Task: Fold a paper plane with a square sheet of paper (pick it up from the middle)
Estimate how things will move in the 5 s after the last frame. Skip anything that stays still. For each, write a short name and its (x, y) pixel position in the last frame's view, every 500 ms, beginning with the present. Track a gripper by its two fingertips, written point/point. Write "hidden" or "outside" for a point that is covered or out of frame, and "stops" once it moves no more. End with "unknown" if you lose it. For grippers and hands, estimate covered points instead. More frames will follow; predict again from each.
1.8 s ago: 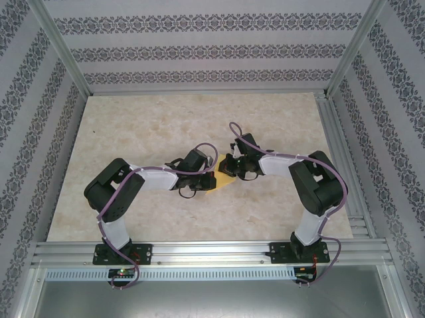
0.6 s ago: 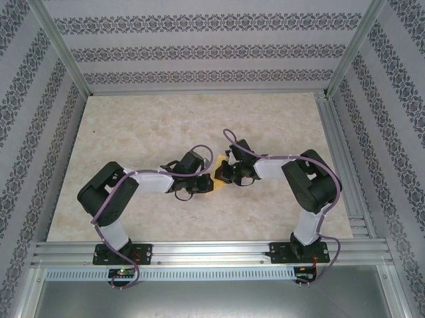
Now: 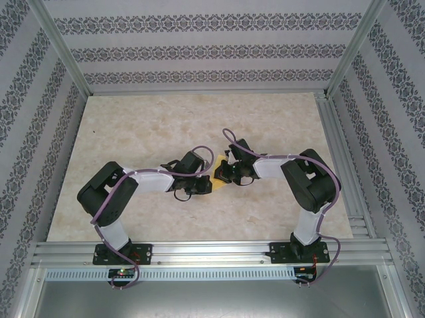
robot's right gripper: (215, 178)/(215, 178) (215, 178)/(215, 178) (215, 178)/(215, 178) (215, 177)/(215, 177) (213, 180)/(213, 180) (213, 180)/(213, 180) (213, 180)/(213, 180) (215, 175)/(215, 175) (223, 165)/(224, 165) (230, 153)/(230, 153) (214, 171)/(215, 172)

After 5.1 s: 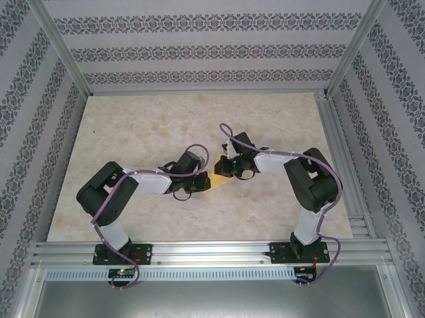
yellow folded paper: (222, 172) (222, 172) (222, 172) (222, 171) (222, 171) (220, 171) (217, 163) (214, 147) (213, 139) (211, 140) (201, 138)
robot's left gripper: (209, 187)/(209, 187) (209, 187)/(209, 187) (209, 187)/(209, 187) (209, 186)/(210, 186) (203, 176)/(212, 174) (192, 175)/(204, 170) (185, 176)/(200, 167) (196, 162)/(207, 153) (205, 150)/(208, 145) (207, 146)/(208, 145) (205, 147)/(205, 147)
robot's right gripper: (214, 173)/(215, 173) (221, 171)/(221, 171) (228, 163)/(228, 163) (240, 150)/(241, 150) (230, 158)/(237, 162) (219, 166)/(225, 169) (216, 161)/(216, 161) (215, 137)/(215, 137) (212, 133)/(212, 133) (212, 135)/(212, 135) (223, 132)/(227, 137)

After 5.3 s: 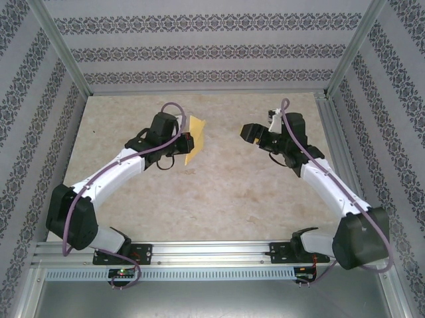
yellow folded paper: (195, 138) (187, 151) (198, 163) (198, 163) (198, 163) (201, 164) (201, 164) (208, 166) stops
robot's left gripper: (192, 143)/(192, 143) (180, 157)/(181, 157) (198, 166)/(206, 171) (177, 157)/(198, 156) (147, 168)/(167, 158) (147, 171)/(165, 159) (149, 170)/(167, 158) (151, 170)/(169, 158) (155, 172)/(171, 160) (162, 173)/(178, 162) (178, 176)/(193, 165)
robot's right gripper: (240, 131)/(252, 137) (254, 140)/(269, 147) (257, 144)/(272, 152) (233, 152)/(247, 157) (181, 168)/(195, 168) (181, 179)/(194, 178) (191, 183)/(203, 180) (206, 188)/(216, 183) (207, 170)/(216, 168) (210, 170)/(217, 169) (212, 173)/(220, 173)

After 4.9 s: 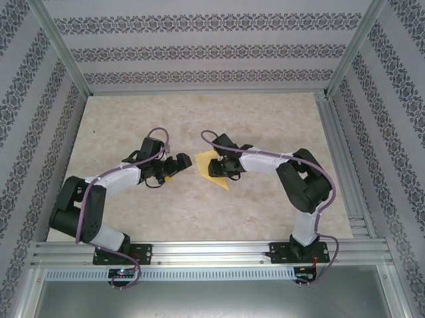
robot's left gripper: (174, 176)/(190, 165) (195, 179)/(203, 172) (202, 176)/(207, 172) (204, 173)/(208, 169) (205, 170)/(209, 166) (205, 171)/(205, 171) (206, 169)/(206, 169) (205, 171)/(205, 170) (204, 170)/(205, 170) (202, 172)/(206, 168) (196, 166)/(205, 158)
robot's right gripper: (212, 173)/(219, 173) (212, 171)/(219, 172) (212, 170)/(218, 172) (212, 170)/(218, 172) (212, 170)/(218, 172) (212, 169)/(218, 171) (211, 177)/(220, 173) (207, 182)/(215, 175) (208, 182)/(213, 177) (210, 178)/(211, 178) (214, 177)/(214, 177)

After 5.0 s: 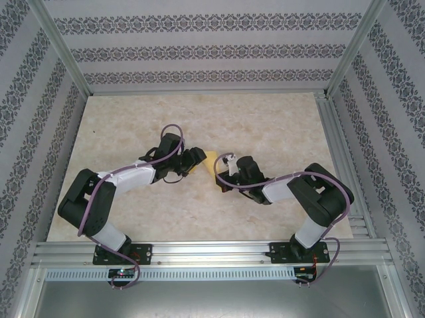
robot's left gripper: (196, 166)/(205, 158) (203, 167)/(207, 164) (208, 163)/(212, 161) (212, 162)/(215, 160) stops

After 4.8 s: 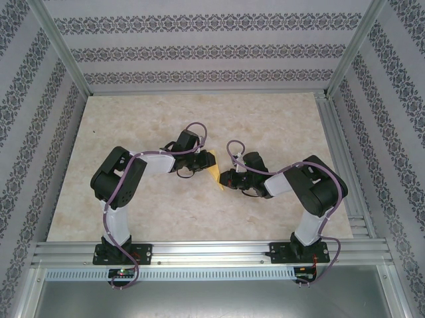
robot's right gripper: (217, 181)/(217, 181) (217, 181)/(217, 181) (217, 181)/(217, 181) (219, 184)/(220, 184) (218, 187)/(219, 187) (219, 189)/(220, 189) (214, 179)/(216, 179) (211, 181)/(213, 181) (213, 184)/(215, 185) (215, 189)/(216, 189) (217, 185)/(218, 185)

